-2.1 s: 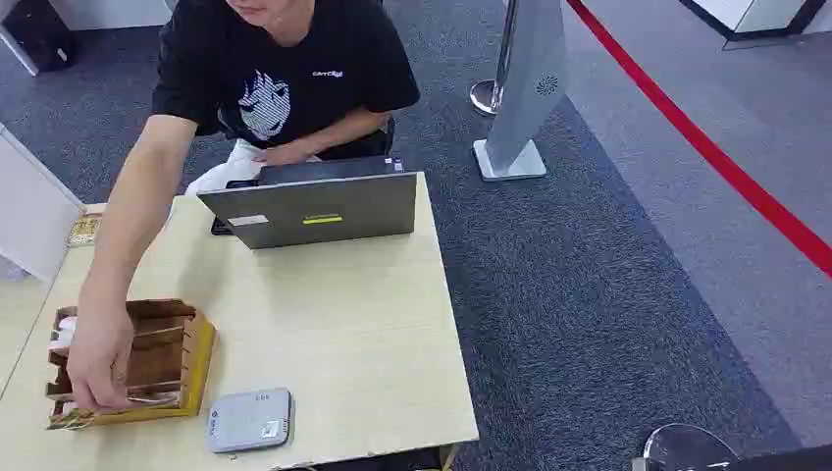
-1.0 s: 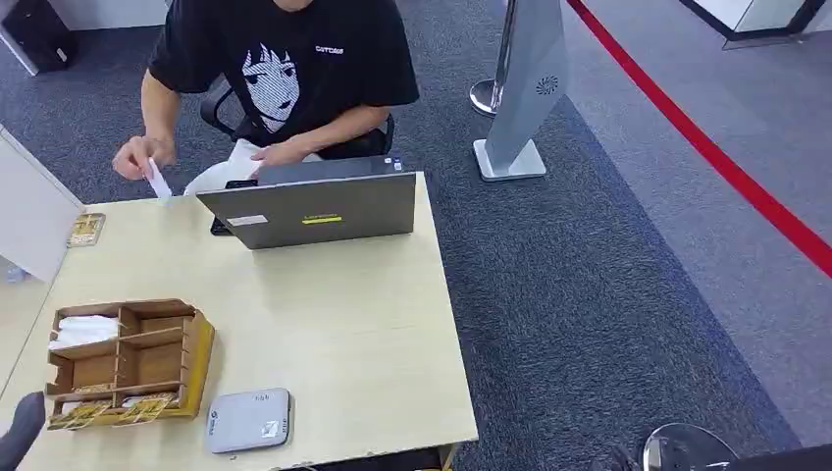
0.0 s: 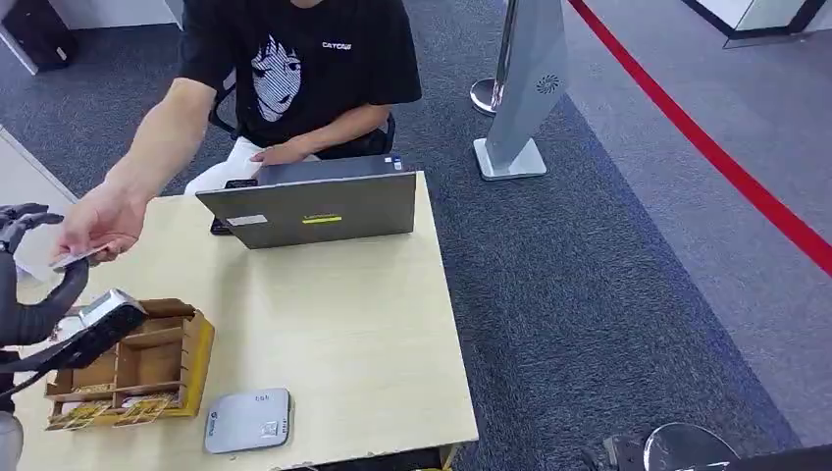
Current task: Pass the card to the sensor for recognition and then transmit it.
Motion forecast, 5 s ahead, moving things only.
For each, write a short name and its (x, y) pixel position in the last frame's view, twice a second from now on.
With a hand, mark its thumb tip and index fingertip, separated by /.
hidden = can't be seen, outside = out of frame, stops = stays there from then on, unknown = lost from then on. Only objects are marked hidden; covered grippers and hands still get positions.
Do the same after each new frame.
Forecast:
white ID card: (81, 256) (99, 297) (118, 338) (145, 382) (197, 432) (212, 450) (207, 440) (140, 347) (86, 255) (100, 225) (137, 213)
left robot hand: (79, 261)/(61, 219) (97, 299)/(80, 268) (115, 336)/(99, 318) (144, 378)/(131, 369) (205, 430)/(199, 416) (217, 450)/(210, 434) (212, 442)/(205, 425) (152, 345)/(144, 329) (96, 256)/(89, 240) (105, 274)/(91, 237) (161, 356)/(129, 269)
right robot hand: (578, 469)/(586, 454) (585, 469)/(593, 457) (591, 469)/(599, 460) (596, 469)/(606, 461) (601, 469)/(612, 456) (603, 469)/(614, 451) (601, 469)/(612, 449) (584, 469)/(595, 449) (555, 469)/(563, 453) (563, 469)/(571, 457) (588, 469)/(598, 453)
human hand on the left: (78, 250)/(57, 258) (98, 231)/(87, 240) (119, 212)/(117, 222) (135, 196)/(140, 208) (133, 195)/(139, 208) (133, 195)/(139, 208) (133, 195)/(139, 208) (122, 204)/(112, 222) (96, 219)/(67, 240) (101, 218)/(85, 228) (152, 204)/(140, 213)

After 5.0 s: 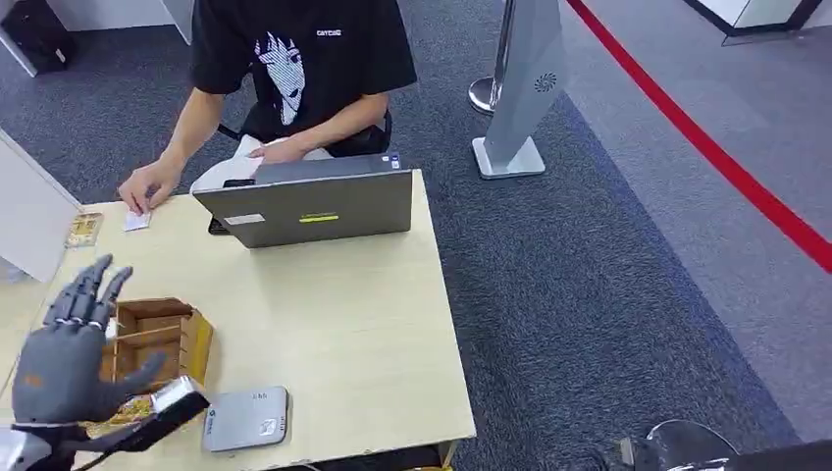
left robot hand: (161, 356)/(129, 269) (171, 442)/(168, 352) (167, 449)/(169, 360) (134, 444)/(130, 358) (113, 411)/(101, 331) (133, 429)/(122, 347) (143, 427)/(131, 346) (137, 404)/(129, 352) (130, 382)/(127, 358) (100, 342)/(102, 316) (127, 412)/(132, 335)
human hand on the left: (152, 204)/(140, 213) (245, 134)/(257, 146) (281, 128)/(291, 142) (285, 131)/(295, 145) (282, 133)/(293, 147) (282, 134)/(293, 147) (274, 131)/(283, 146) (219, 198)/(209, 218) (164, 264)/(134, 290) (153, 278)/(120, 304) (150, 283)/(120, 304)
human hand on the right: (251, 154)/(260, 165) (257, 130)/(246, 140) (274, 128)/(259, 141) (278, 130)/(264, 143) (277, 131)/(261, 144) (277, 131)/(263, 144) (270, 130)/(255, 143) (266, 138)/(256, 140) (262, 147)/(257, 136) stops

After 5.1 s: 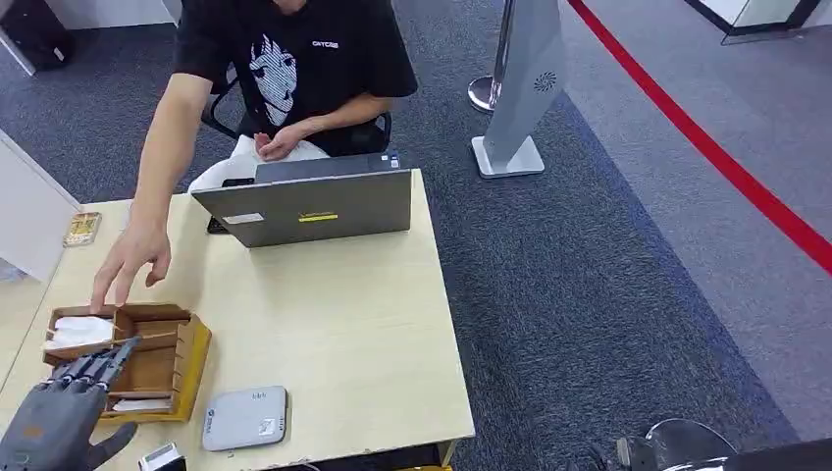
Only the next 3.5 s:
wooden organizer box: (125, 367) (130, 366) (135, 364) (140, 363) stops
yellow patterned card: hidden hidden hidden (91, 415) (91, 415) (92, 412) (84, 387) (70, 355)
left robot hand: (133, 425)/(138, 338) (113, 433)/(117, 346) (93, 440)/(97, 354) (73, 448)/(77, 362) (90, 438)/(86, 356) (96, 425)/(92, 370) (84, 392)/(85, 376) (74, 360)/(73, 345)
human hand on the left: (150, 284)/(120, 304) (155, 283)/(126, 304) (161, 282)/(132, 303) (166, 281)/(138, 302) stops

